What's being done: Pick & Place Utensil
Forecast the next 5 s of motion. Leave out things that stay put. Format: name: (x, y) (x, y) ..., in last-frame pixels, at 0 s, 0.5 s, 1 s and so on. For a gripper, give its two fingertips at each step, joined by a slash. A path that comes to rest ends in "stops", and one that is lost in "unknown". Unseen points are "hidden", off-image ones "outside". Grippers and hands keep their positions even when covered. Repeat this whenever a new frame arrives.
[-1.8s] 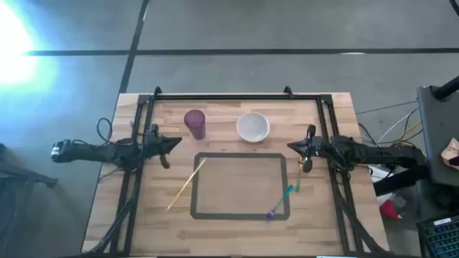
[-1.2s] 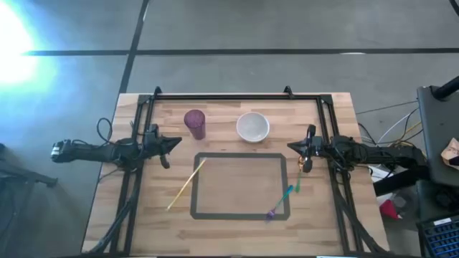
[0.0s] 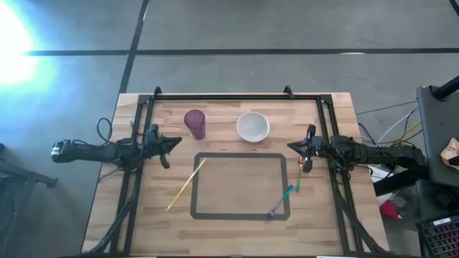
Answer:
robot's right gripper: (287, 145)/(287, 145) (287, 145)/(287, 145) (287, 145)/(287, 145) (287, 145)/(287, 145) (287, 145)/(287, 145) (287, 145)/(287, 145) (287, 145)/(287, 145) (287, 145)/(287, 145) (290, 138)/(290, 138) (295, 129)/(296, 125) (292, 119)/(298, 111)

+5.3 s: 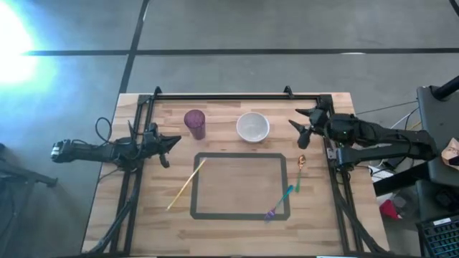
white bowl: (252, 127) (252, 127) (252, 127) (252, 127) (252, 127) (252, 127) (253, 127) (255, 128) (251, 140) (245, 159) (240, 178)
robot's right gripper: (289, 120)/(294, 111) (279, 126)/(282, 115) (265, 136)/(266, 125) (259, 144)/(259, 134) (255, 147)/(254, 138) (254, 147)/(254, 138) (255, 145)/(255, 141) (255, 143)/(255, 143) (254, 156)/(254, 156) (253, 177)/(253, 177) (252, 194)/(252, 194)

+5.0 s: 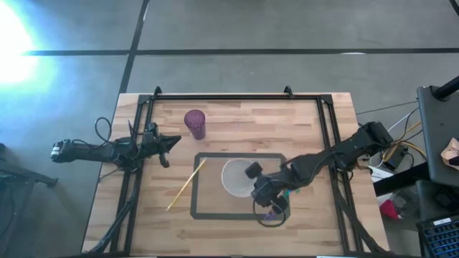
white bowl: (240, 178) (242, 183) (243, 185) (240, 186) (241, 187) stops
robot's left gripper: (181, 139)/(181, 139) (182, 141)/(182, 141) (182, 141)/(182, 141) (182, 141)/(182, 141) (182, 141)/(182, 141) (182, 141)/(182, 141) (182, 141)/(182, 141) (182, 141)/(182, 141) (182, 142)/(182, 142) (179, 132)/(181, 138) (173, 120)/(176, 126)
robot's right gripper: (252, 194)/(252, 194) (252, 200)/(252, 200) (253, 201)/(253, 201) (251, 201)/(250, 201) (253, 204)/(253, 204) (254, 206)/(253, 205) (255, 207)/(252, 203) (258, 206)/(253, 199) (261, 179)/(259, 173) (271, 166)/(270, 161) (273, 155)/(274, 150)

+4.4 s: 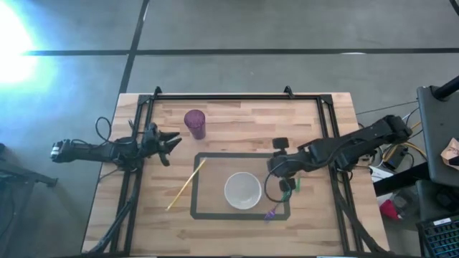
purple cup: (195, 124) (195, 124) (195, 124) (195, 124) (195, 124) (195, 124) (195, 124) (195, 124) (196, 129) (199, 139) (202, 149)
robot's left gripper: (180, 135)/(182, 139) (174, 123)/(177, 128) (172, 113)/(177, 117) (177, 108)/(182, 112) (183, 106)/(188, 108) (188, 107)/(194, 111) (187, 110)/(193, 113) (186, 113)/(189, 115) (188, 114)/(188, 114) (193, 114)/(193, 114) (198, 134)/(198, 134)
robot's right gripper: (270, 168)/(269, 163) (272, 156)/(273, 151) (270, 150)/(271, 146) stops

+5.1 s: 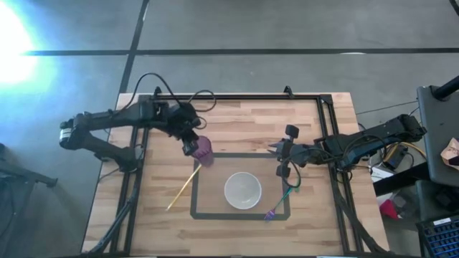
purple cup: (202, 150) (206, 155) (209, 159) (212, 163) stops
robot's left gripper: (198, 138)/(198, 138) (203, 150)/(203, 151) (211, 153)/(211, 153) (211, 151)/(211, 151) (211, 151)/(211, 152) (211, 150)/(211, 153) (212, 145)/(214, 151) (209, 141)/(210, 147) (205, 152)/(206, 158) (199, 163)/(200, 170) (196, 173)/(196, 179)
robot's right gripper: (268, 150)/(269, 147) (268, 150)/(269, 147) (268, 149)/(269, 147) (268, 150)/(269, 147) (268, 150)/(269, 147) (268, 151)/(269, 146) (268, 152)/(270, 146) (271, 155)/(273, 149) (286, 159)/(290, 155) (292, 167)/(296, 164) (301, 175)/(306, 172)

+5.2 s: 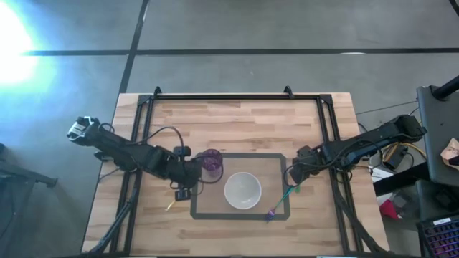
gold spoon with green handle: (300, 173) (300, 173) (300, 173) (300, 173) (300, 173) (301, 173) (302, 173) (299, 171) (291, 165) (284, 162) (276, 160)
robot's left gripper: (195, 174)/(195, 180) (195, 176)/(195, 182) (195, 175)/(195, 182) (195, 176)/(195, 182) (195, 176)/(195, 182) (195, 176)/(195, 182) (195, 175)/(195, 182) (199, 177)/(199, 183) (205, 177)/(205, 184) (220, 159)/(220, 167) (227, 131)/(229, 137)
robot's right gripper: (301, 175)/(307, 172) (298, 174)/(304, 173) (297, 172)/(302, 171) (297, 170)/(302, 169) (299, 170)/(303, 169) (302, 170)/(303, 169) (304, 169)/(304, 169) (293, 168)/(293, 168) (282, 163)/(282, 163) (276, 162)/(276, 162) (271, 158)/(271, 158)

